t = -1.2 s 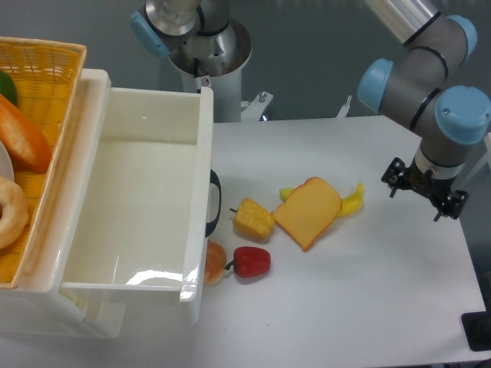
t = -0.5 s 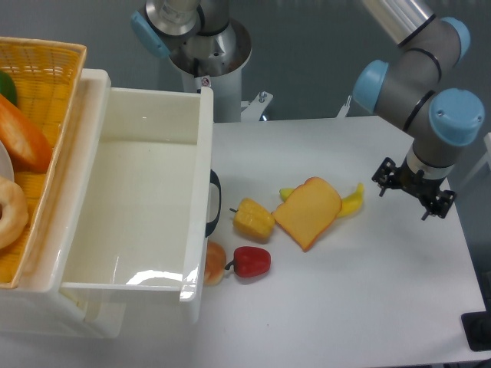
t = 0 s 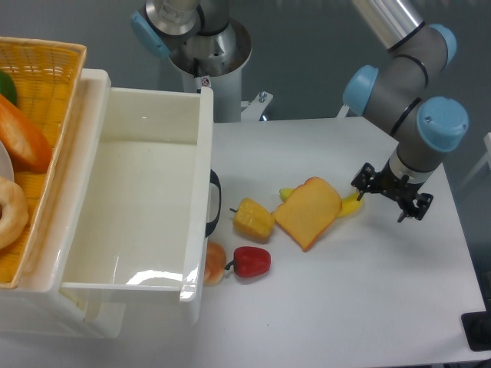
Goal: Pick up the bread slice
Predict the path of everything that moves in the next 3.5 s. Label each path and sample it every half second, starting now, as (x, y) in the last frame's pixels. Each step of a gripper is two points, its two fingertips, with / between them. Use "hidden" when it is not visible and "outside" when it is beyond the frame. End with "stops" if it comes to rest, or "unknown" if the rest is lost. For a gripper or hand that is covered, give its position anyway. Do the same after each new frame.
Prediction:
bread slice: (308, 212) (308, 212) (308, 212) (308, 212) (306, 212) (301, 210) (312, 212) (343, 212)
gripper: (399, 216)/(362, 197) (380, 225)/(342, 210) (349, 225)/(315, 207) (340, 230)/(305, 212) (336, 226)/(304, 209) (318, 218)/(317, 218) (325, 218)/(325, 218) (358, 213)/(358, 213)

